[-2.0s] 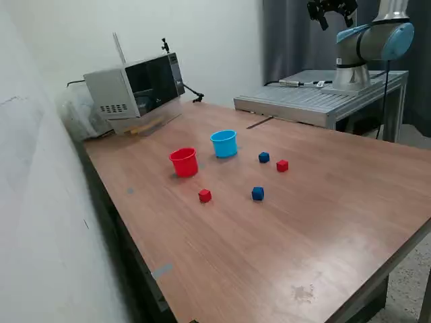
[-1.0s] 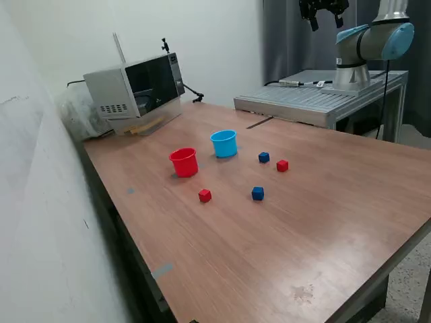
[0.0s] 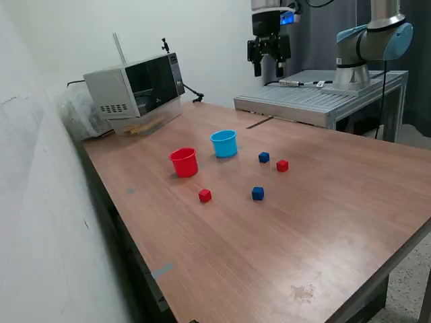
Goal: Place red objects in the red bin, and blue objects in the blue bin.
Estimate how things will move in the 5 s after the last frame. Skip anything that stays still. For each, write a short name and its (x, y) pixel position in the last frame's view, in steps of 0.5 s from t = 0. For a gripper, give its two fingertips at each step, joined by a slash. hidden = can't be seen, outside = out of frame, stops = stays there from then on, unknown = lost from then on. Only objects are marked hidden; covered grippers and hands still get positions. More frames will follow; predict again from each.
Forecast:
blue cube: (264, 157) (264, 157) (264, 157) (264, 157) (264, 157) (263, 157) (246, 137) hidden hidden hidden hidden
gripper: (259, 77)/(279, 78) (254, 111)/(274, 114) (255, 132)/(274, 136) (259, 143)/(278, 147) (258, 151)/(277, 156) (263, 159)/(263, 159) (247, 141)/(247, 141) (226, 121)/(226, 121) (224, 125)/(224, 125) (221, 119)/(233, 125) (233, 116)/(254, 119)

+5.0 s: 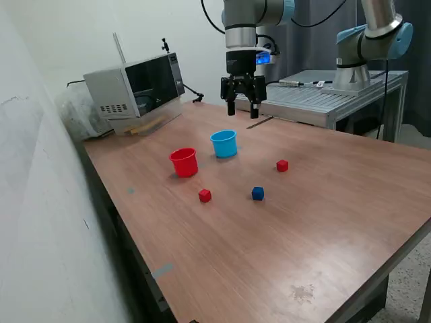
blue cube: (258, 194) (258, 194) (258, 194) (257, 194) (256, 193) (249, 178) (230, 139) (223, 118) hidden hidden hidden
gripper: (233, 116)/(254, 119) (235, 147)/(262, 150) (242, 185)/(272, 189) (245, 191)/(274, 195) (258, 198)/(258, 198) (252, 188)/(252, 188) (231, 144)/(231, 144) (221, 121)/(221, 121) (223, 120)/(223, 120) (220, 124)/(220, 124) (220, 111)/(233, 117)

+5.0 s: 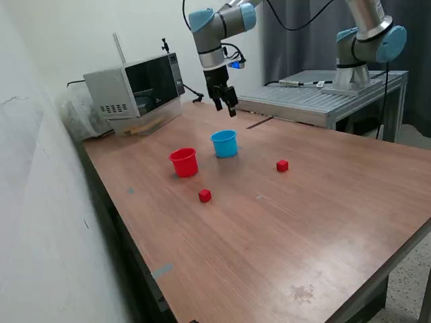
red cube: (282, 166) (282, 166) (282, 166) (282, 166) (282, 166) (281, 166) (281, 166) (261, 149) (241, 132) (224, 121) (210, 117)
gripper: (220, 111)/(233, 117) (246, 100)/(263, 102) (272, 112)/(293, 112) (273, 141)/(294, 144) (269, 154)/(289, 160) (271, 158)/(291, 165) (281, 167)/(281, 167) (276, 160)/(276, 160) (246, 131)/(246, 131) (224, 123)/(224, 123) (217, 122)/(217, 122)

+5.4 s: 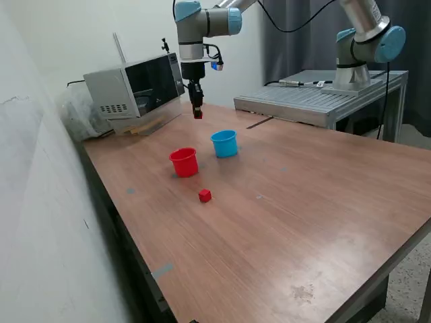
red cube: (198, 114) (185, 129) (183, 144) (182, 152) hidden hidden hidden hidden hidden hidden hidden
red cube: (205, 196) (205, 196) (205, 196) (205, 196) (205, 196) (205, 196) (205, 196) (205, 196) (205, 196) (203, 192) (199, 184)
gripper: (198, 117)/(198, 117) (184, 131)/(184, 131) (182, 146)/(182, 146) (181, 147)/(181, 147) (175, 137)/(180, 145) (185, 141)/(194, 148) (186, 156)/(200, 162) (192, 183)/(209, 190) (195, 190)/(213, 197) (206, 198)/(206, 198) (203, 194)/(203, 194)

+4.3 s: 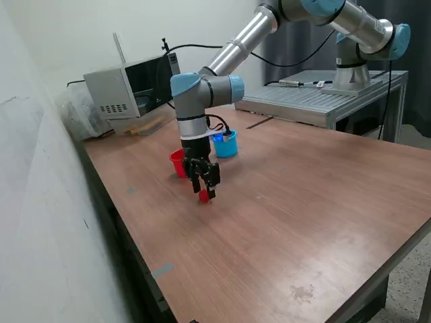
red cube: (205, 196) (201, 187) (197, 178) (186, 150) (182, 141) (181, 138) hidden hidden hidden hidden hidden
gripper: (201, 194)/(210, 197) (205, 197)/(205, 197) (196, 179)/(196, 179) (186, 149)/(186, 149) (179, 138)/(179, 138) (181, 140)/(181, 140) (180, 131)/(188, 138) (211, 97)/(222, 100) (259, 68)/(274, 69) (290, 55)/(307, 55) (305, 43)/(323, 42)

